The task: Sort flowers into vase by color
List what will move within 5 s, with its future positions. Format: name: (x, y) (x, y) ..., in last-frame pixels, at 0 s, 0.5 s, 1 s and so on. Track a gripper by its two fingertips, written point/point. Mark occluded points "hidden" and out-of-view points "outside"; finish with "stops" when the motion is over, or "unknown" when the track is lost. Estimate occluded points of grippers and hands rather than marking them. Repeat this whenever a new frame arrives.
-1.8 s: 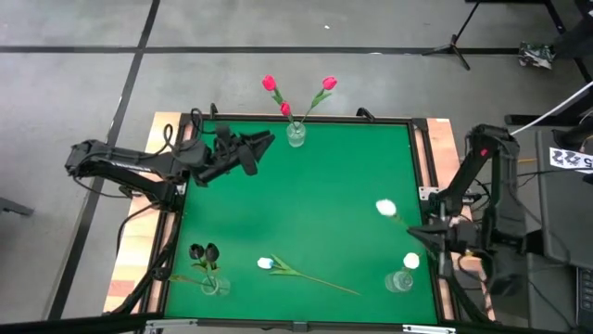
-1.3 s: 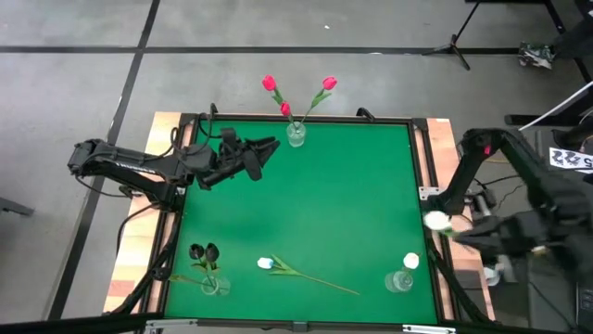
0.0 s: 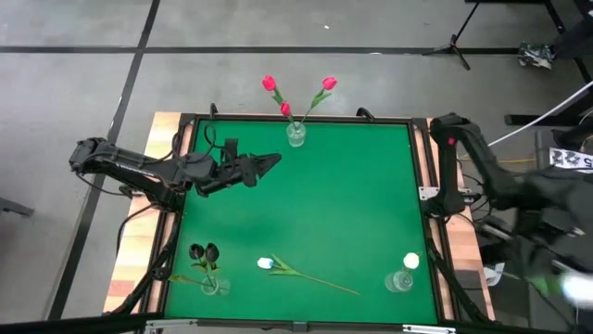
white tulip with green stem: (549, 283) (509, 268) (474, 254) (444, 241) (414, 232) (416, 221) (441, 198) (444, 181) (429, 172) (421, 168) (419, 168)
robot's left gripper: (280, 155)/(282, 157) (280, 161)/(283, 163) (279, 163)/(283, 167) (278, 164)/(283, 168) (278, 164)/(283, 168) (277, 162)/(282, 165) (316, 165)/(317, 170) (365, 175)/(365, 184) (376, 169)/(378, 181) (387, 172)/(389, 184) (389, 180)/(390, 194)
robot's right gripper: (528, 282)/(528, 282) (485, 264)/(485, 264) (444, 259)/(444, 259) (423, 262)/(423, 262) (407, 242)/(407, 242) (413, 235)/(413, 235) (443, 216)/(443, 216) (433, 199)/(433, 199) (423, 189)/(423, 189) (417, 190)/(417, 190) (413, 188)/(413, 188)

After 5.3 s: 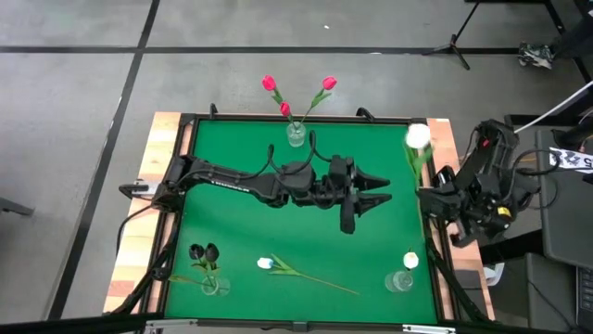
white tulip with green stem: (418, 168) (399, 166) (381, 165) (378, 167) (379, 171) (379, 175) (375, 175) (368, 171) stops
robot's left gripper: (389, 184)/(390, 197) (388, 185)/(389, 199) (387, 175)/(389, 189) (388, 175)/(388, 179) (388, 177)/(388, 178) (388, 182)/(388, 182) (380, 184)/(380, 184) (370, 186)/(370, 187) (368, 185)/(368, 186) (367, 178)/(367, 179) (366, 178)/(367, 179)
robot's right gripper: (416, 192)/(416, 192) (385, 194)/(385, 194) (385, 181)/(385, 181) (385, 185)/(385, 185) (386, 197)/(384, 193) (452, 240)/(446, 236) (421, 212)/(418, 207) (388, 205)/(387, 193) (365, 202)/(362, 186) (362, 200)/(359, 186) (359, 189)/(359, 185)

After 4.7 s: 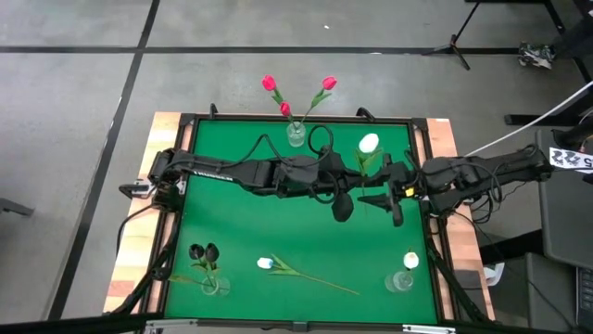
white tulip with green stem: (365, 167) (366, 172) (370, 171) (397, 153) (456, 161) (504, 180) (516, 238) (513, 261) (499, 239) (493, 234) (511, 241)
robot's left gripper: (367, 177)/(367, 178) (366, 178)/(367, 179) (367, 184)/(368, 187) (364, 179)/(369, 199) (357, 184)/(364, 205) (356, 185)/(363, 206) (356, 186)/(363, 207) (354, 183)/(363, 202) (350, 177)/(362, 195) (349, 174)/(361, 190) (347, 170)/(360, 186)
robot's right gripper: (357, 199)/(356, 187) (362, 187)/(362, 186) (364, 176)/(364, 176) (390, 154)/(390, 154) (457, 151)/(457, 151) (459, 198)/(459, 198) (472, 243)/(472, 243) (480, 245)/(480, 245) (474, 246)/(474, 246) (458, 236)/(458, 236) (489, 248)/(489, 248)

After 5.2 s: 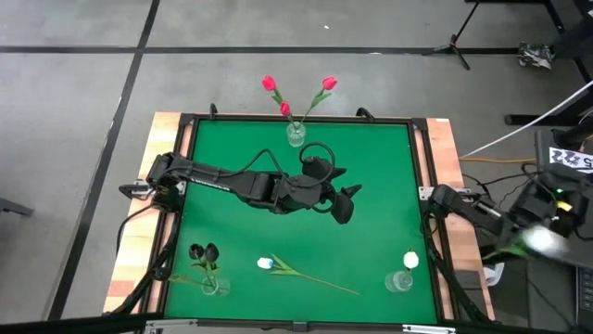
white tulip with green stem: (524, 247) (515, 259) (447, 204) (500, 207) (522, 207) (486, 213) (472, 233) (501, 247) (540, 202) (546, 143) (538, 97)
robot's left gripper: (346, 171)/(360, 186) (346, 171)/(360, 187) (345, 173)/(359, 189) (345, 174)/(359, 189) (344, 175)/(359, 189) (344, 177)/(358, 191) (339, 183)/(353, 198) (339, 177)/(354, 190) (338, 178)/(354, 189) (335, 176)/(350, 188) (319, 167)/(333, 182)
robot's right gripper: (500, 252)/(500, 252) (474, 255)/(474, 255) (441, 210)/(441, 210) (472, 202)/(472, 202) (527, 220)/(527, 220) (479, 209)/(479, 209) (444, 214)/(444, 214) (473, 260)/(473, 260) (517, 218)/(517, 218) (562, 165)/(562, 165) (533, 126)/(533, 126)

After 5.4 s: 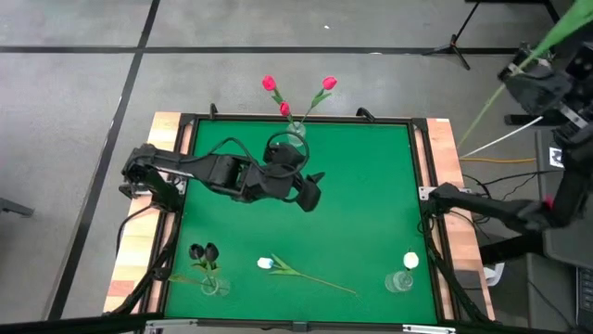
white tulip with green stem: (532, 61) (426, 54) (379, 107) (399, 206) (429, 195) (459, 213) (450, 227) (442, 241) (435, 251) (432, 242) (448, 233)
robot's left gripper: (309, 158)/(323, 174) (287, 146)/(301, 163) (271, 135)/(283, 155) (274, 128)/(286, 147) (275, 121)/(289, 139) (275, 118)/(289, 134) (274, 116)/(289, 131) (274, 116)/(289, 129) (272, 113)/(288, 126) (271, 112)/(287, 124) (269, 109)/(286, 121)
robot's right gripper: (502, 77)/(502, 77) (431, 59)/(431, 59) (321, 183)/(321, 183) (380, 224)/(380, 224) (409, 217)/(409, 217) (435, 225)/(435, 225) (426, 243)/(426, 243) (421, 255)/(421, 255) (416, 259)/(416, 259) (414, 257)/(414, 257) (464, 265)/(464, 265)

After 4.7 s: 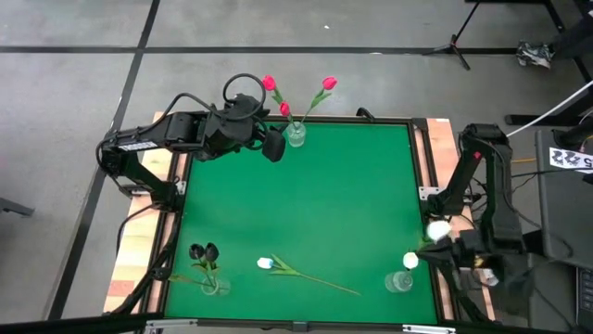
white tulip with green stem: (431, 238) (459, 229) (488, 220) (470, 196) (440, 168) (483, 166) (448, 184) (433, 211) (457, 235) (481, 220) (488, 206)
robot's left gripper: (271, 111)/(287, 124) (268, 104)/(285, 116) (270, 110)/(287, 118) (283, 130)/(301, 137) (285, 134)/(303, 142) (286, 136)/(303, 145) (287, 142)/(304, 150) (288, 144)/(306, 152) (287, 141)/(305, 148) stops
robot's right gripper: (415, 254)/(415, 254) (491, 259)/(491, 259) (481, 236)/(481, 236) (439, 226)/(439, 226) (423, 172)/(423, 172) (465, 172)/(465, 172) (418, 209)/(418, 209) (412, 236)/(412, 236) (425, 249)/(425, 249) (462, 233)/(462, 233) (436, 202)/(436, 202)

